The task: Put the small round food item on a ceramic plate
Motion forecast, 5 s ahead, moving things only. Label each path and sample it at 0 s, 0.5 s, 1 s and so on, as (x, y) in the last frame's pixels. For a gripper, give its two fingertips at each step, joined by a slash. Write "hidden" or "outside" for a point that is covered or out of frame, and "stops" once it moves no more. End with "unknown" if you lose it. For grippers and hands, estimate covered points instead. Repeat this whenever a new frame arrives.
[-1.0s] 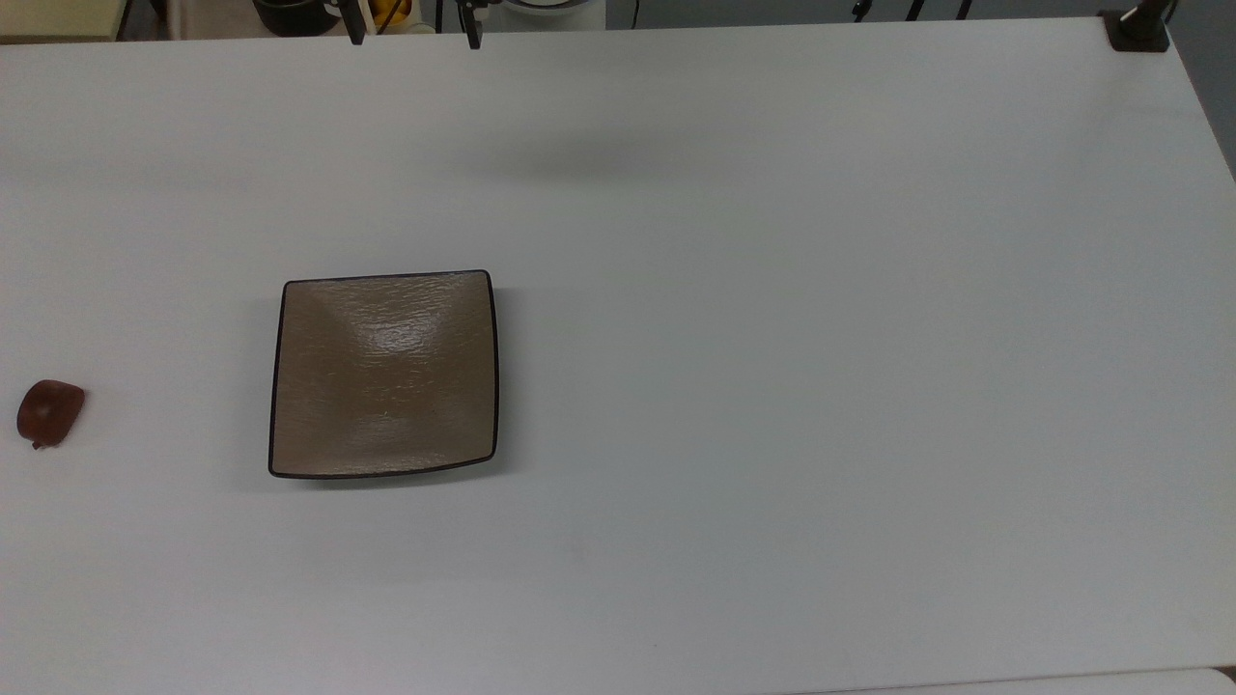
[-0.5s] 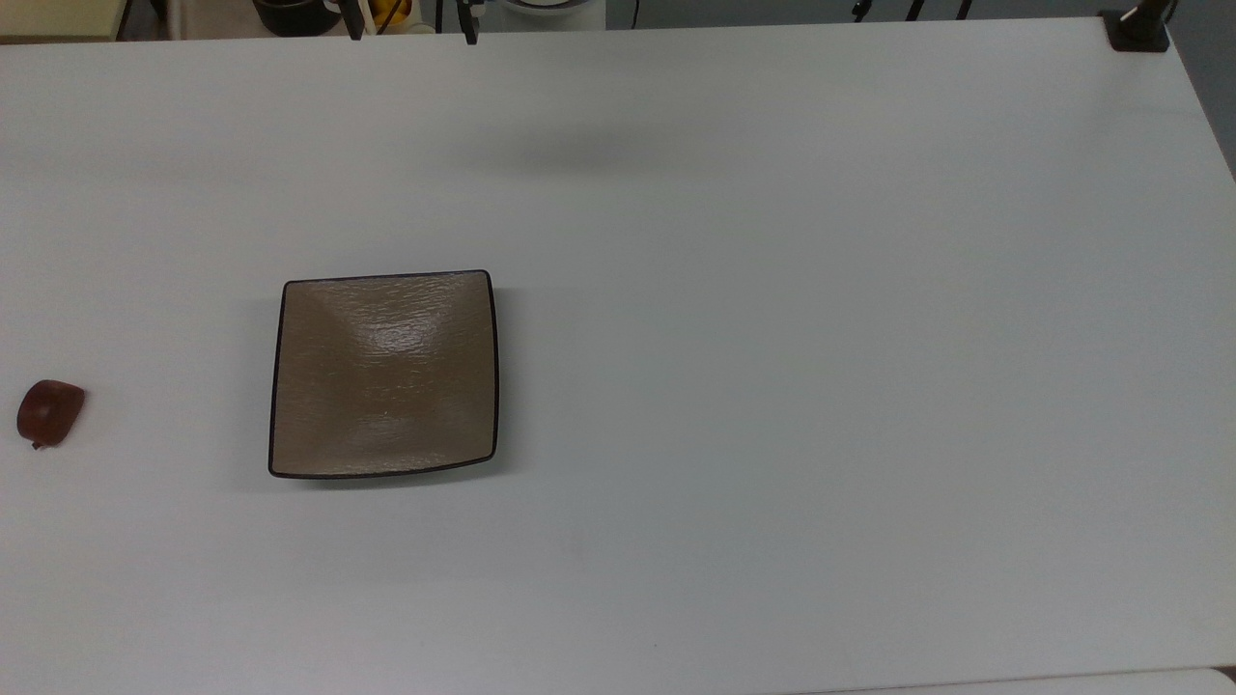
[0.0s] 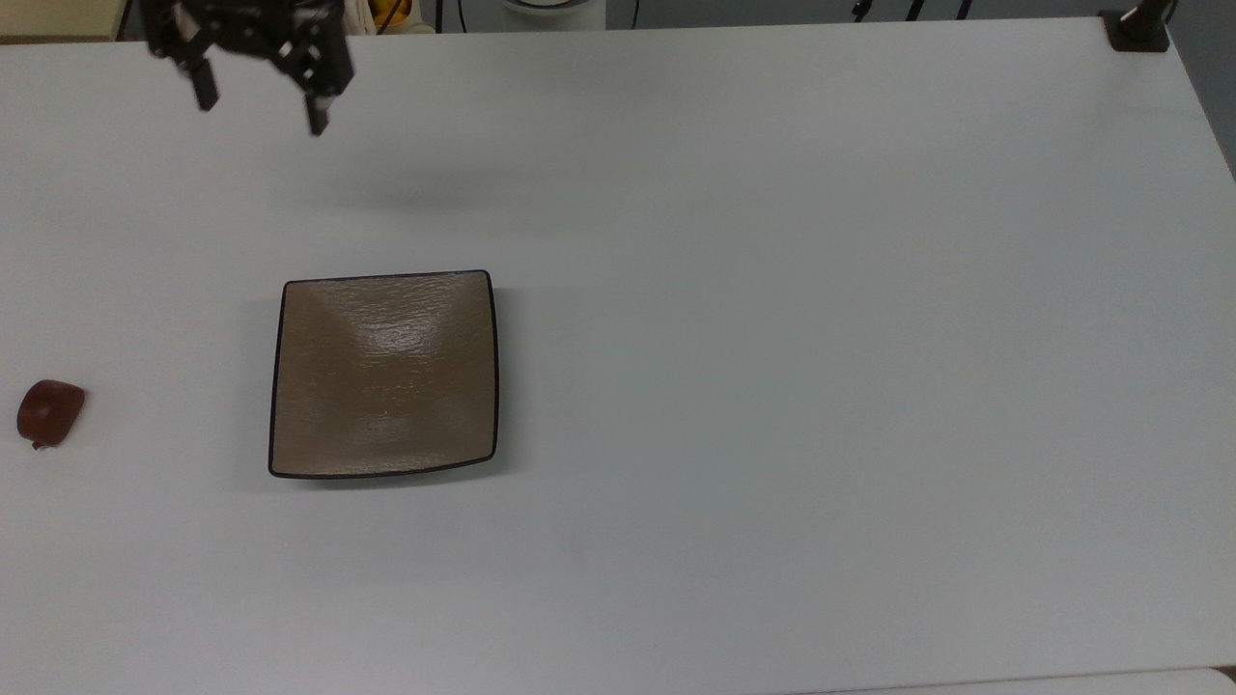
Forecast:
small reddish-brown food item: (50, 413) (50, 413) (50, 413) (50, 413) (50, 413) (46, 416) (44, 414) (100, 372) (199, 329) (290, 313) (339, 362)
gripper: (214, 108)/(315, 130) (115, 180)/(208, 213) (50, 273)/(136, 309) (27, 350)/(109, 387) (19, 385)/(99, 422) (38, 406)/(84, 426) (50, 413)/(61, 418) (67, 358)/(78, 362) (187, 315)/(202, 319) (285, 300)/(305, 304) (321, 347)/(365, 355)

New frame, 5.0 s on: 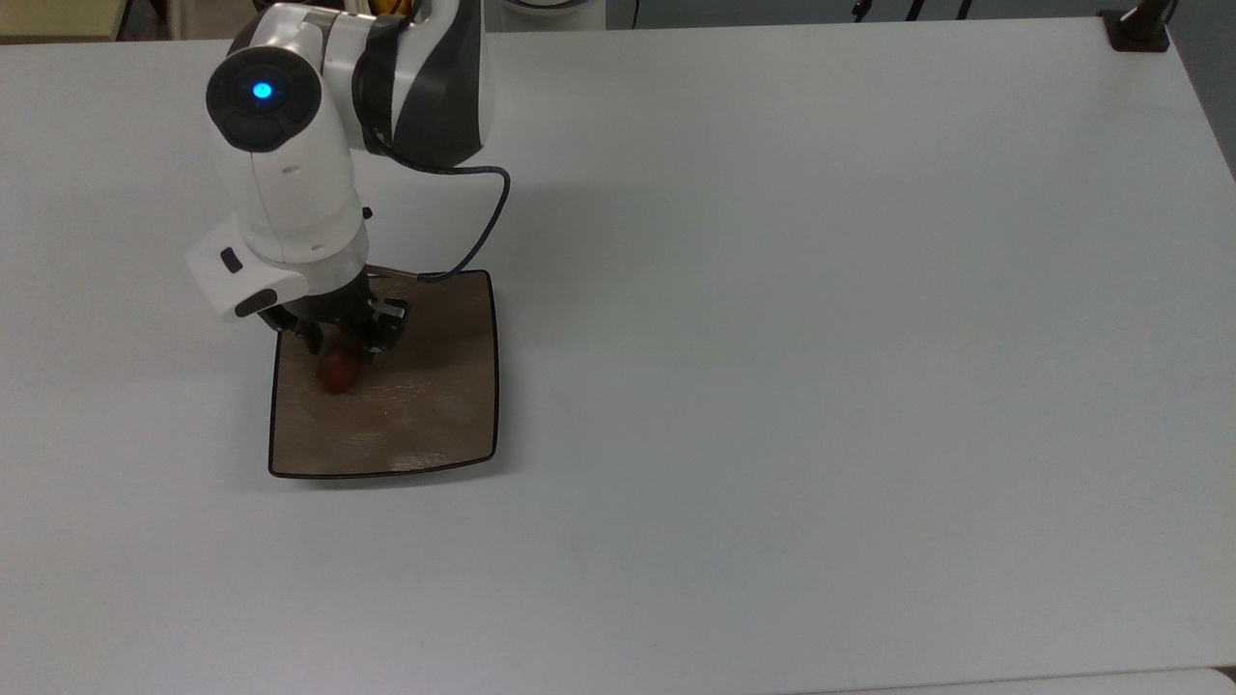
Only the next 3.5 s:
gripper: (320, 347)/(366, 355) (294, 337)/(382, 356) (279, 246)/(374, 267) (326, 139)/(427, 154) (388, 52)/(490, 59) (406, 47)/(509, 50) stops

